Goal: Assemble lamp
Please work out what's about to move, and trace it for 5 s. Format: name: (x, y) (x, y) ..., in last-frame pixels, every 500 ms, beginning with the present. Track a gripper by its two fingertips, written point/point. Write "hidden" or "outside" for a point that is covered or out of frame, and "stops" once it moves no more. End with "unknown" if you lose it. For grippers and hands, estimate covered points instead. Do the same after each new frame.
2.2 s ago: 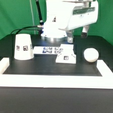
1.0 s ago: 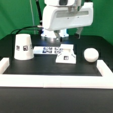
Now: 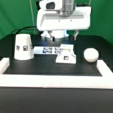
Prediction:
white lamp base: (66, 55) (66, 55) (66, 55) (66, 55) (66, 55) (66, 55) (66, 55) (66, 55) (68, 57) (72, 61) (75, 65)
gripper: (54, 41)/(71, 40) (53, 41)/(70, 41) (58, 45)/(74, 45) (61, 46)/(77, 46) (60, 46)/(76, 46) (58, 46)/(75, 45) (58, 49)/(74, 48) (60, 50)/(72, 49) (60, 50)/(73, 49) (66, 58)/(81, 57) (68, 61)/(83, 59)

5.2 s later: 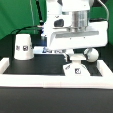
white lamp base: (77, 66) (88, 69) (91, 69) stops
gripper: (69, 61)/(84, 59) (82, 65)/(98, 63) (84, 65)/(102, 64) (82, 65)/(103, 63) (80, 53)/(99, 52) (80, 53)/(99, 52) (85, 53)/(103, 52) (83, 52)/(101, 52) (84, 50)/(101, 50) (83, 51)/(100, 51) (84, 54)/(100, 54)

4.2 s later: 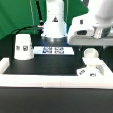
white lamp bulb: (91, 55) (91, 55) (91, 55) (91, 55) (91, 55) (89, 53) (88, 47) (89, 39) (89, 38) (91, 34) (91, 36)
gripper: (83, 50)/(100, 50) (83, 52)/(100, 52) (83, 55)/(100, 55) (82, 56)/(98, 56) (80, 57)/(96, 58) (82, 57)/(95, 58) (80, 51)/(94, 50) (80, 43)/(95, 42) (81, 41)/(97, 40) (82, 36)/(99, 34) (82, 36)/(100, 34)

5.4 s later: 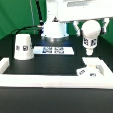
white lamp bulb: (91, 36) (93, 36) (94, 37) (94, 39) (94, 40) (94, 42) (94, 44) (94, 46) stops
gripper: (82, 35)/(101, 34) (83, 35)/(102, 33) (85, 36)/(104, 34) (86, 38)/(104, 37) (85, 39)/(104, 38) (86, 40)/(104, 39) (88, 43)/(105, 42) (87, 45)/(104, 44) (85, 45)/(106, 44) (83, 38)/(104, 37) (83, 39)/(104, 37)

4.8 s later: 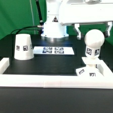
gripper: (83, 38)/(104, 37) (83, 41)/(103, 39) (84, 43)/(104, 40) (86, 43)/(106, 39) (84, 42)/(105, 38) (86, 41)/(103, 38) (86, 40)/(105, 39) (87, 38)/(105, 41) (88, 38)/(102, 42) (86, 38)/(102, 43) (83, 40)/(105, 42)

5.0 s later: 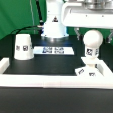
white lamp bulb: (93, 46) (93, 46) (93, 46) (92, 46) (92, 46) (93, 46) (95, 46) (96, 46) (93, 46) (93, 47) (94, 47)
gripper: (83, 40)/(105, 42) (82, 42)/(104, 41) (83, 45)/(101, 41) (85, 44)/(99, 41) (84, 43)/(102, 42) (84, 42)/(102, 43) (87, 41)/(103, 45) (92, 40)/(103, 46) (90, 41)/(106, 46) (88, 42)/(108, 45) (85, 44)/(107, 43)

